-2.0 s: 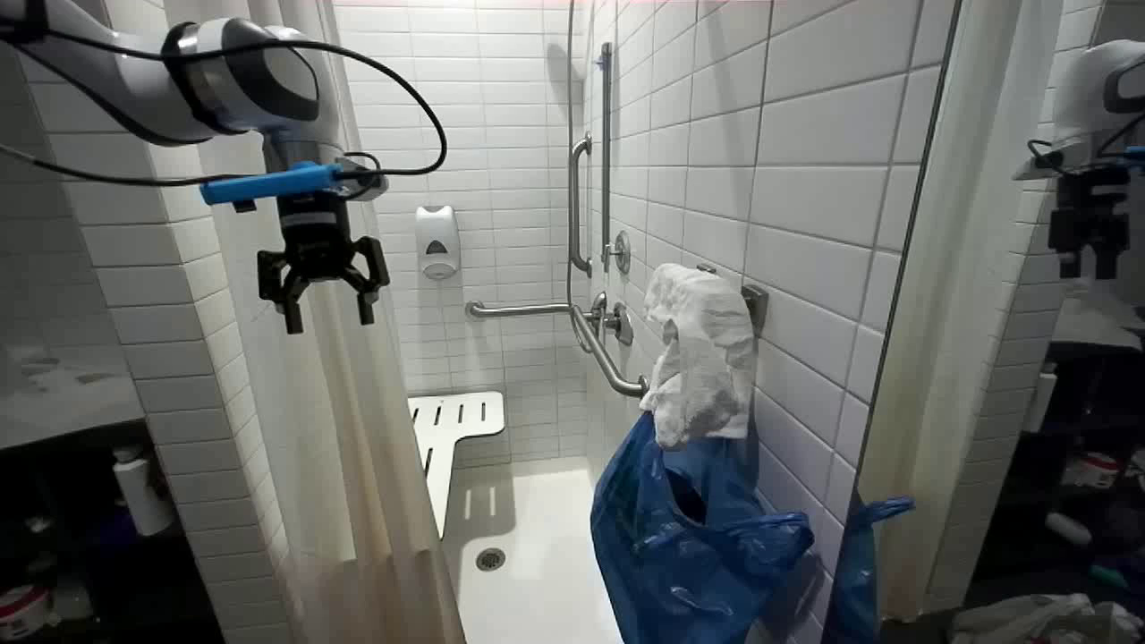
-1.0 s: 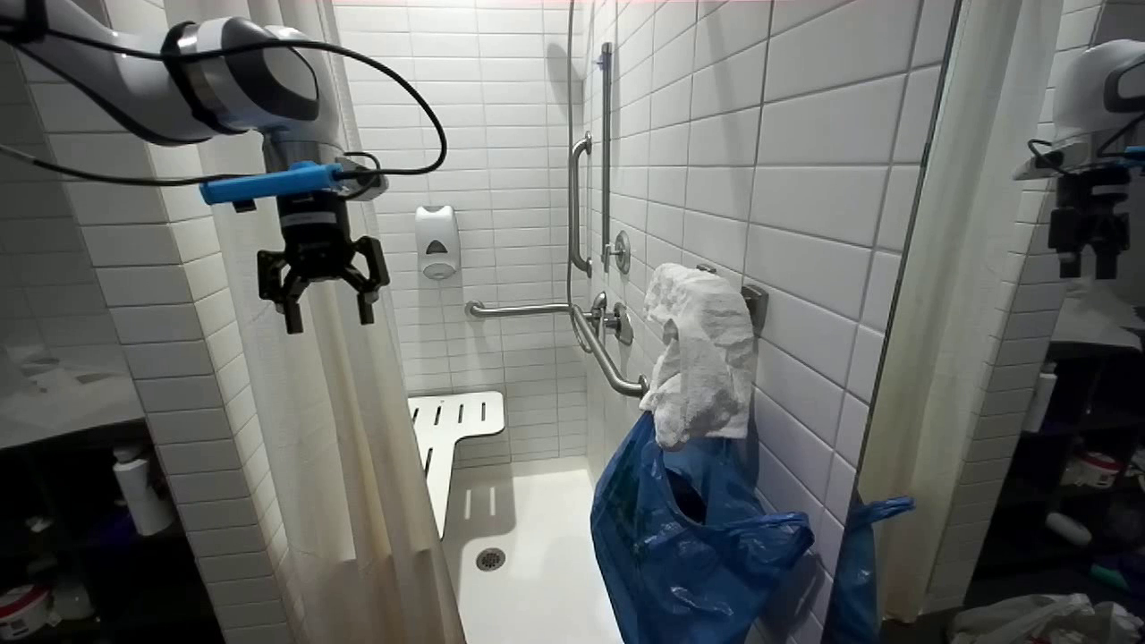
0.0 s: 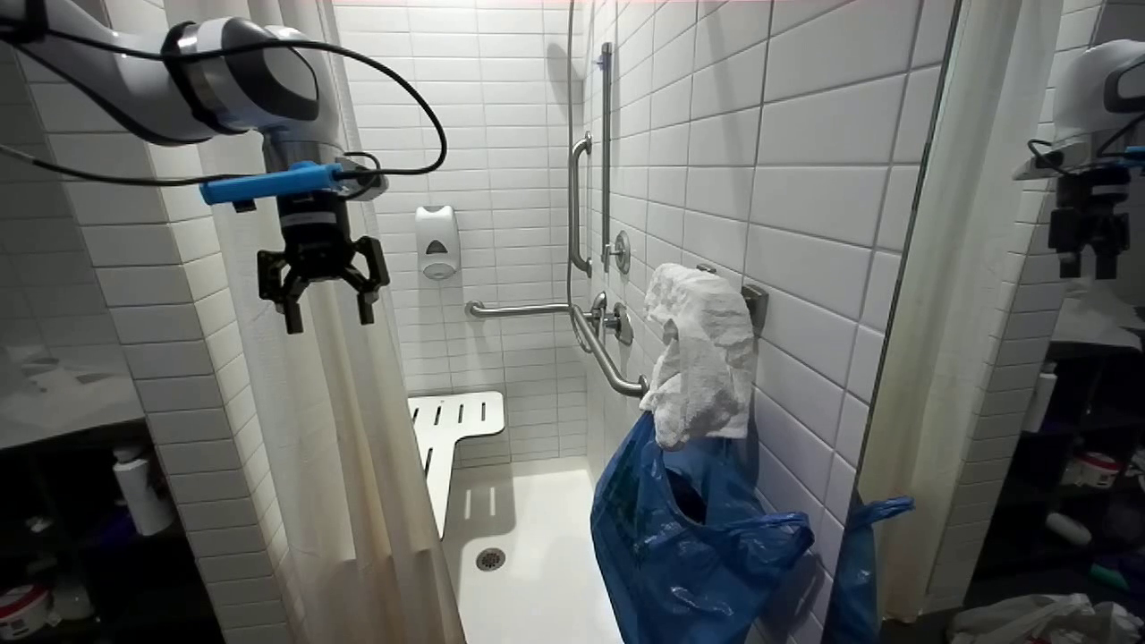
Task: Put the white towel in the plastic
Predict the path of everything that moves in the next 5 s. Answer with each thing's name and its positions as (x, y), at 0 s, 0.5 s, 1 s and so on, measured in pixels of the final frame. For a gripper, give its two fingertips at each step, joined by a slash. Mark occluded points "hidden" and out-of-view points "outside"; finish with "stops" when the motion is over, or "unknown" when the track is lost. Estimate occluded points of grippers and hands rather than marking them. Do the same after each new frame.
gripper: (366, 328)/(299, 336) (366, 327)/(300, 336) (383, 334)/(335, 338) (407, 370)/(368, 370) (416, 379)/(396, 372) (452, 384)/(449, 371) (492, 375)/(501, 360) (520, 384)/(540, 368) (533, 400)/(559, 386) (558, 386)/(573, 365) (541, 392)/(537, 372)

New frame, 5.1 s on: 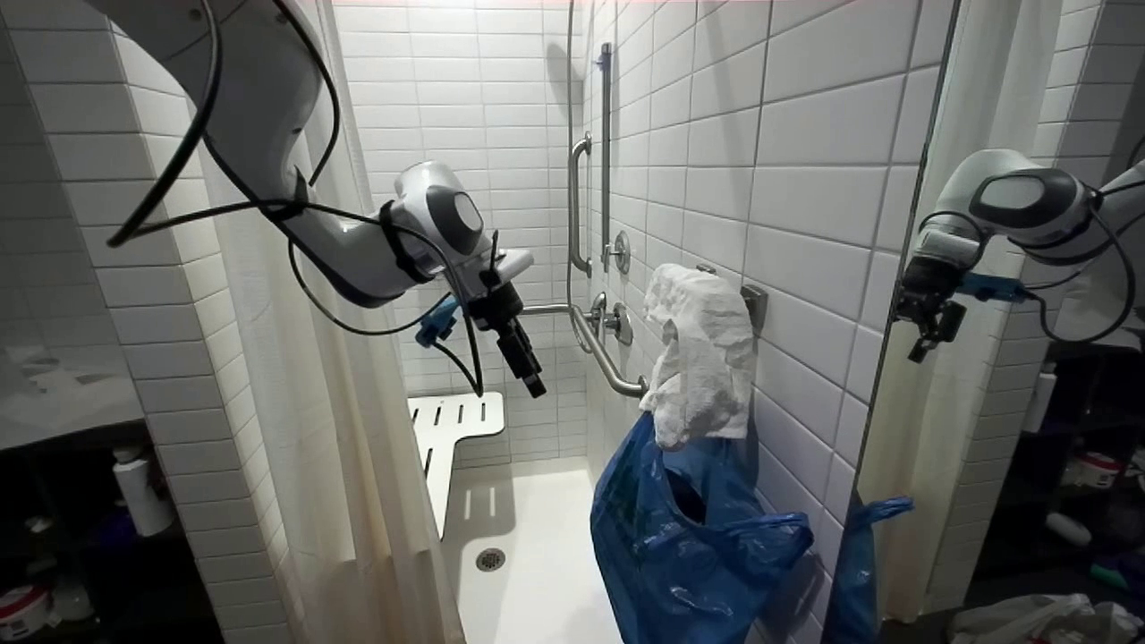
gripper: (541, 395)/(537, 375) (580, 416)/(571, 395) (620, 437)/(619, 406) (646, 441)/(651, 406) (638, 432)/(639, 401) (646, 422)/(647, 393) (675, 408)/(676, 380) (669, 413)/(672, 384) (671, 438)/(675, 414) (669, 436)/(670, 431) (651, 432)/(651, 431)

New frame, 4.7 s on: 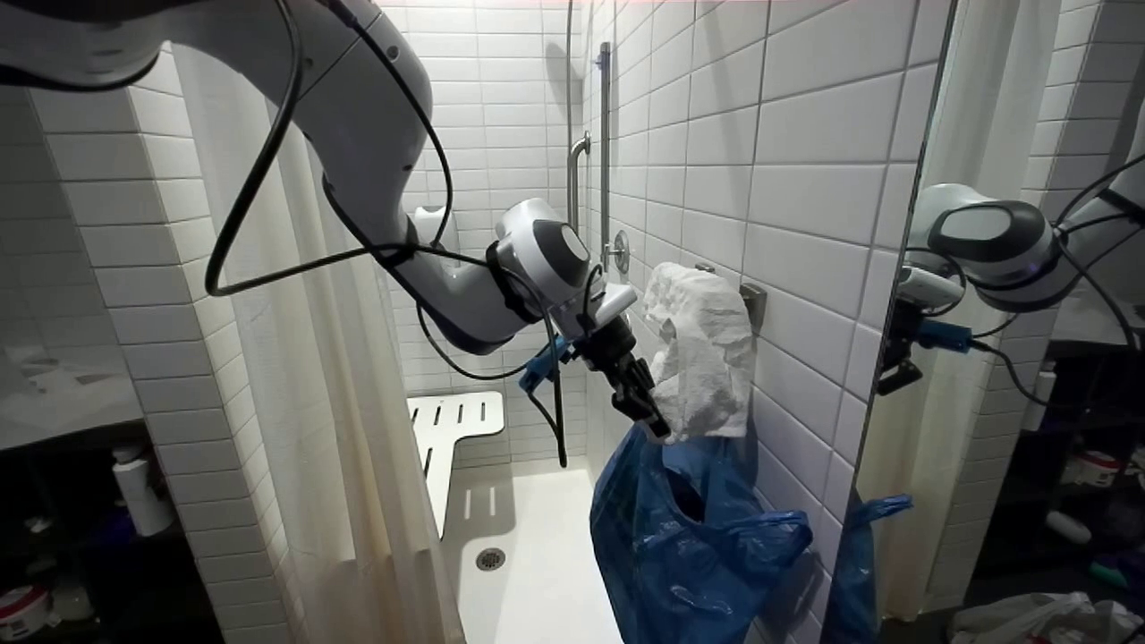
white towel: (698, 354) (694, 358) (673, 350) (647, 339) (576, 359) (490, 404) (489, 389) (500, 397) (516, 415) (532, 432) (559, 425)
gripper: (666, 433)/(666, 432) (627, 431)/(627, 430) (574, 407)/(573, 406) (539, 354)/(538, 353) (498, 305)/(498, 304) (441, 297)/(440, 296) (426, 272)/(425, 272) (442, 267)/(441, 267) (466, 273)/(465, 272) (491, 288)/(490, 287) (519, 280)/(519, 279)

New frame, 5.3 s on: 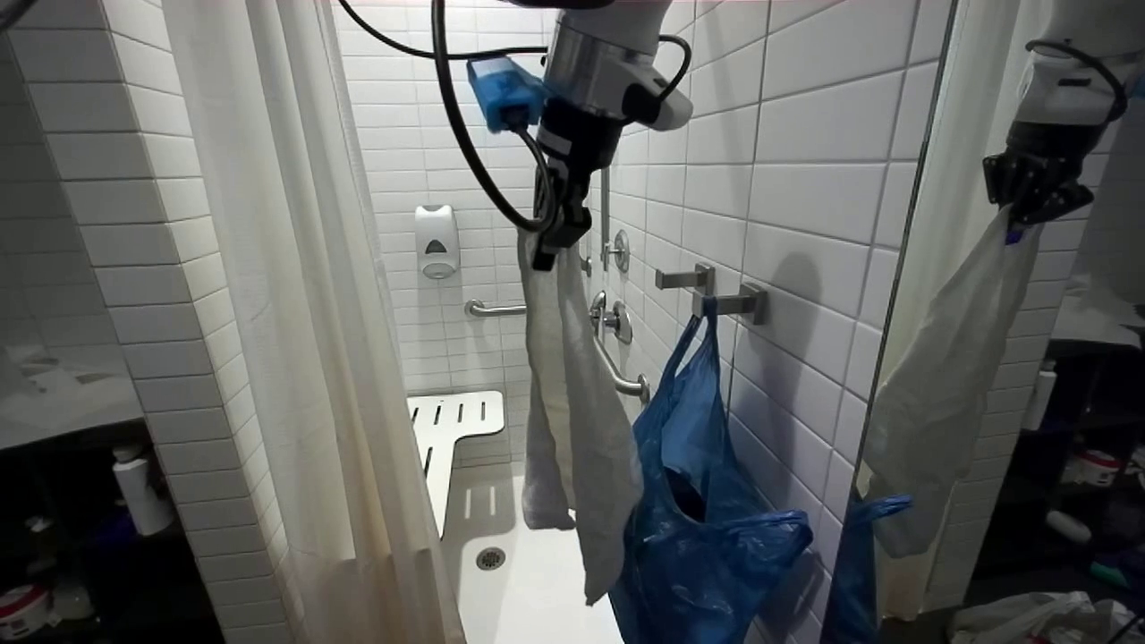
white towel: (578, 419) (598, 434) (617, 429) (641, 413) (687, 397) (692, 419) (699, 432) (701, 453) (699, 465) (701, 468) (702, 478)
gripper: (540, 274)/(540, 272) (573, 274)/(572, 272) (605, 259)/(605, 258) (632, 220)/(631, 218) (682, 219)/(682, 217) (700, 231)/(700, 230) (718, 242)/(717, 241) (718, 268)/(718, 267) (723, 281)/(722, 280) (726, 280)/(725, 279) (733, 293)/(733, 291)

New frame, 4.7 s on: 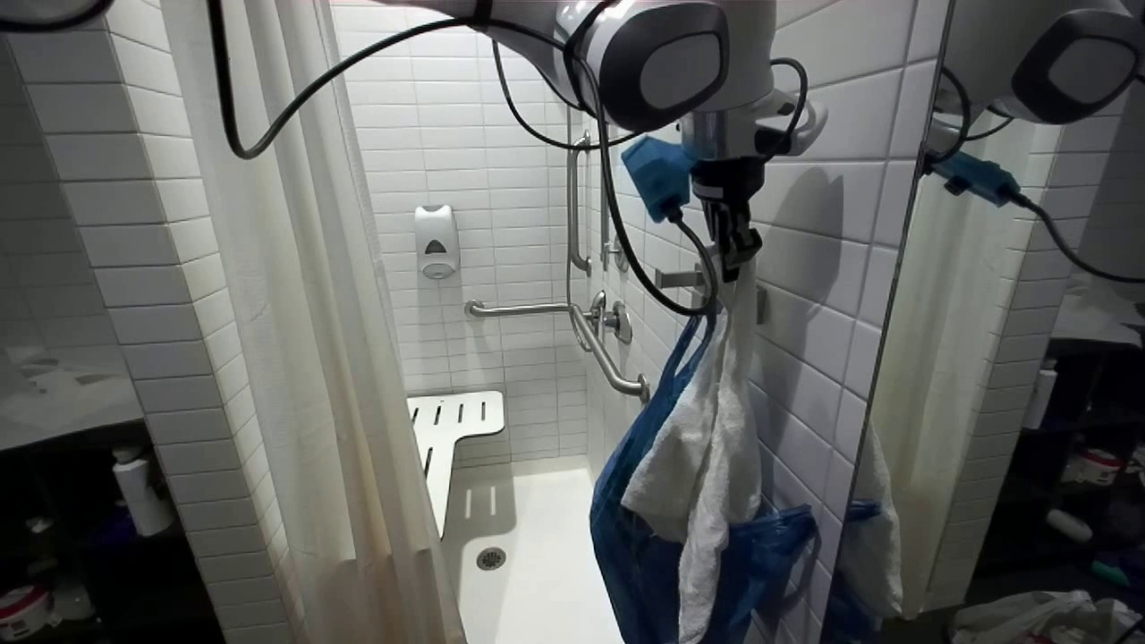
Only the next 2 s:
white towel: (701, 469) (703, 482) (691, 533) (685, 555) (685, 555)
gripper: (729, 281)/(729, 280) (733, 301)/(729, 295) (737, 310)/(722, 284) (742, 309)/(718, 273) (678, 304)/(647, 276)

